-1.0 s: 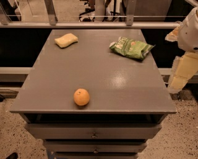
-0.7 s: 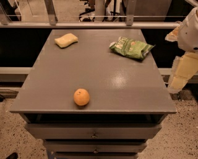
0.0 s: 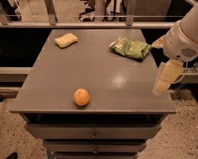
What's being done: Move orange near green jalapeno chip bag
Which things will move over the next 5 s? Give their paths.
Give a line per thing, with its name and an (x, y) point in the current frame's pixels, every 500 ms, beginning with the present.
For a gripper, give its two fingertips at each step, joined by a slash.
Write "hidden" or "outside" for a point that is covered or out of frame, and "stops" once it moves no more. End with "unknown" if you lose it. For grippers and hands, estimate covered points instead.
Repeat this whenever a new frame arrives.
orange: (82, 97) (82, 97) (82, 97) (82, 97) (82, 96) (83, 95) (83, 93) (109, 80) (135, 67) (141, 63) (148, 58)
robot gripper: (157, 93)/(152, 45) (135, 98)/(135, 52) (114, 102)/(116, 59) (98, 109)/(102, 66) (89, 109)/(93, 73) (84, 105)/(88, 79) (79, 101)/(82, 85) (105, 87)/(109, 73) (131, 74)/(135, 61) (137, 69)/(141, 57) (143, 64)/(147, 53)

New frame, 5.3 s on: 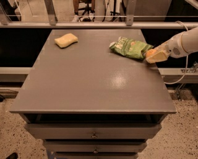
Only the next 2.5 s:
orange: (152, 55) (146, 54) (139, 56) (138, 57) (139, 57) (140, 56)
green jalapeno chip bag: (131, 48) (130, 48) (127, 46) stops
robot gripper: (147, 60)/(151, 51) (142, 59)/(146, 50) (134, 61)/(139, 51) (133, 61)/(137, 52) (134, 61)/(138, 52) (135, 61)/(139, 52)

